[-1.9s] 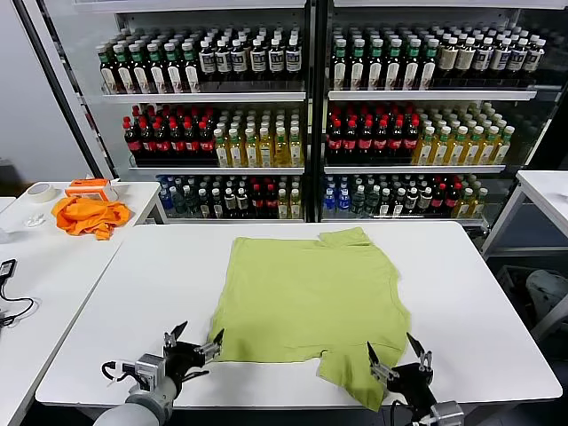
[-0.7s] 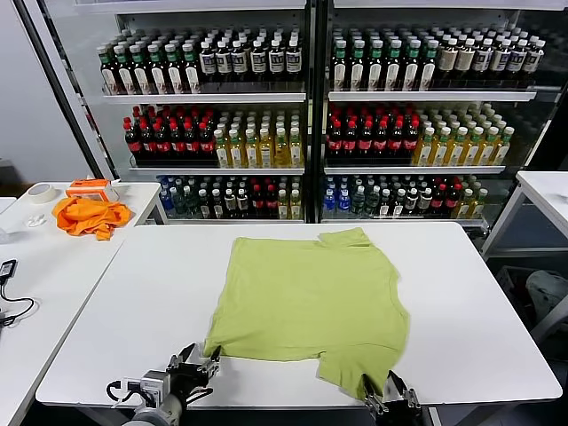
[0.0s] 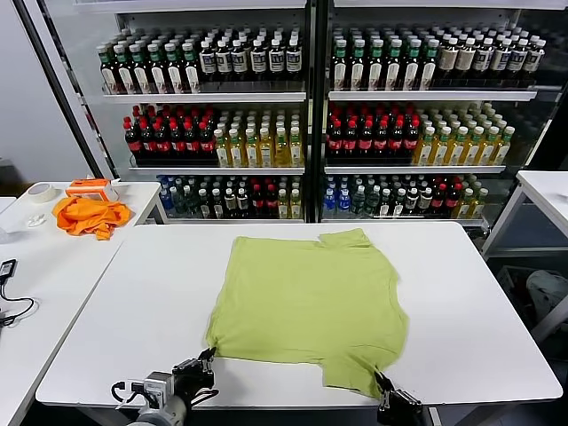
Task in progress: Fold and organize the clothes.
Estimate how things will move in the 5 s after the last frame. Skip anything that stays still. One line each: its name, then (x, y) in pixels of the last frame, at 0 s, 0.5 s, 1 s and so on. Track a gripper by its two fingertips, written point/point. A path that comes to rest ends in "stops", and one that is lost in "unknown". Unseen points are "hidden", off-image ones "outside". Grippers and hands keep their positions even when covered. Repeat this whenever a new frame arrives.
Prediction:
green t-shirt: (312, 303) (312, 304) (308, 319) (309, 307) (309, 301) (308, 299) (308, 297) (308, 297) (307, 301) (306, 304) (302, 323)
robot's left gripper: (213, 348)/(215, 348) (205, 344)/(207, 344) (198, 361)/(200, 361) (202, 327)/(204, 327) (213, 304)/(215, 304) (216, 296)/(221, 297) (196, 293)/(220, 297) (199, 313)/(226, 318) (213, 324)/(221, 326) (211, 334)/(213, 335) (200, 349)/(202, 349)
robot's right gripper: (379, 367)/(376, 367) (379, 379)/(376, 380) (379, 382)/(377, 382) (377, 344)/(374, 344) (377, 324)/(374, 324) (382, 324)/(372, 324) (409, 328)/(379, 330) (410, 341)/(381, 341) (399, 343)/(392, 343) (398, 355)/(395, 355) (403, 371)/(396, 372)

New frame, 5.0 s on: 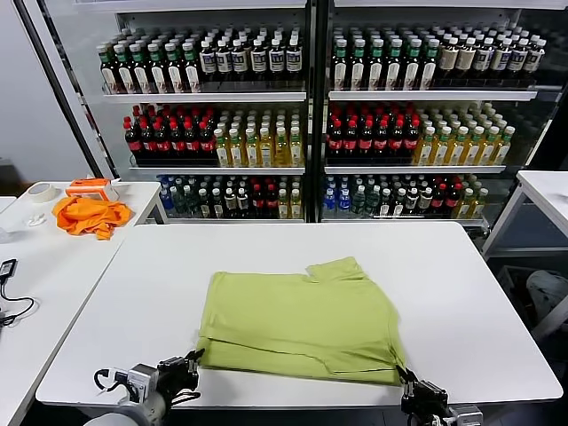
green t-shirt: (302, 323) (300, 326) (300, 326) (300, 326) (300, 326) (300, 326) (300, 326) (300, 326) (299, 332) (298, 339) (297, 342)
robot's left gripper: (200, 349)/(202, 349) (194, 325)/(214, 331) (193, 289)/(224, 297) (194, 270)/(222, 276) (197, 268)/(224, 274) (205, 271)/(226, 276) (219, 276)/(224, 277) (220, 273)/(221, 273) (216, 286)/(217, 287) (214, 299)/(216, 299) (211, 305)/(213, 305)
robot's right gripper: (403, 371)/(396, 372) (419, 334)/(388, 337) (399, 277)/(365, 277) (375, 258)/(345, 257) (361, 263)/(333, 262) (356, 265)/(336, 264) (347, 264)/(344, 264) (351, 258)/(349, 258) (356, 284)/(354, 284) (359, 305)/(357, 305) (359, 315)/(356, 315)

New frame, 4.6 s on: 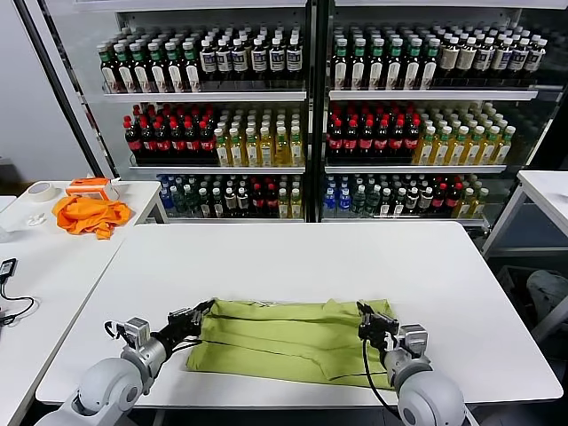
green t-shirt: (297, 341) (297, 342) (297, 343) (297, 343) (297, 343) (297, 343) (285, 341) (203, 328) (198, 326) (213, 326) (219, 327)
robot's left gripper: (214, 300)/(215, 300) (210, 306)/(212, 307) (209, 315)/(212, 316) (196, 310)/(218, 314) (193, 322)/(222, 322) (208, 326)/(217, 326) (202, 319)/(204, 319) (108, 289)/(111, 289) (148, 275)/(151, 275) (200, 284)/(203, 284) (222, 290)/(225, 290)
robot's right gripper: (359, 308)/(356, 308) (358, 316)/(356, 316) (362, 321)/(356, 321) (389, 316)/(362, 319) (400, 323)/(364, 327) (400, 327)/(364, 331) (403, 322)/(367, 326) stops

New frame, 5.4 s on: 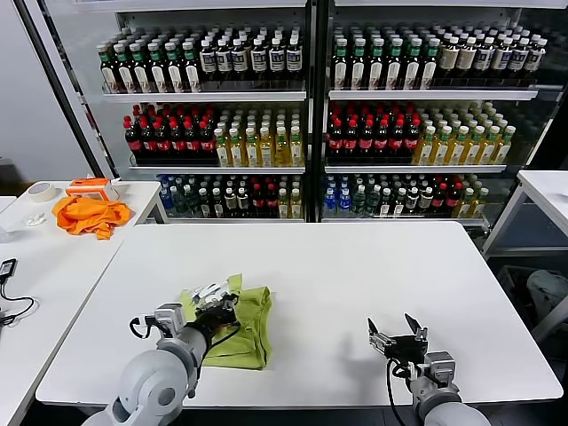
green t-shirt: (220, 327) (221, 328) (221, 328) (221, 328) (220, 328) (218, 328) (138, 319) (130, 316) (189, 317) (222, 321) (222, 321)
robot's left gripper: (238, 292)/(241, 292) (243, 286)/(257, 283) (171, 293)/(205, 293) (165, 310)/(199, 310) (178, 316)/(197, 316) (192, 317)/(194, 316) (116, 281)/(119, 280) (147, 276)/(149, 276) (237, 289)/(239, 289) (258, 268)/(276, 269) (176, 246)/(214, 250)
robot's right gripper: (404, 318)/(368, 322) (404, 317)/(368, 321) (402, 316)/(367, 320) (402, 316)/(367, 320) (403, 316)/(367, 320) (402, 314)/(367, 318) (400, 311)/(364, 316) (406, 314)/(370, 318) (407, 312)/(371, 317) (406, 305)/(370, 310) (335, 307)/(301, 312)

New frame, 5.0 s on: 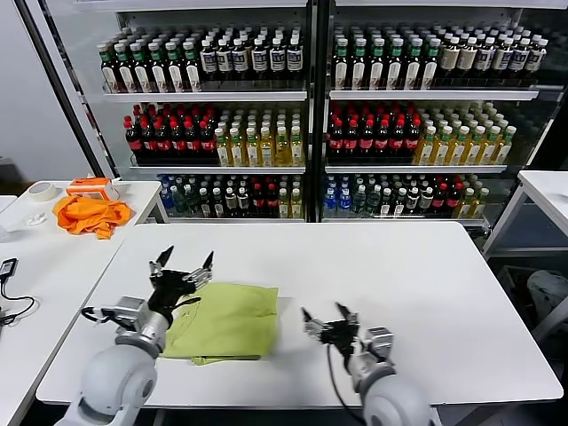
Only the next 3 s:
green t-shirt: (222, 321) (222, 321) (222, 321) (256, 313) (299, 315) (307, 316) (308, 316)
robot's left gripper: (176, 246)/(214, 250) (152, 251)/(192, 257) (148, 255)/(188, 262) (146, 256)/(187, 263) (158, 258)/(198, 265) (169, 259)/(207, 267) (176, 259)/(214, 268)
robot's right gripper: (335, 307)/(301, 312) (283, 336)/(251, 342) (263, 342)/(250, 344) (295, 303)/(292, 303) (354, 319)/(351, 319) (400, 296)/(375, 298) (427, 264)/(389, 268)

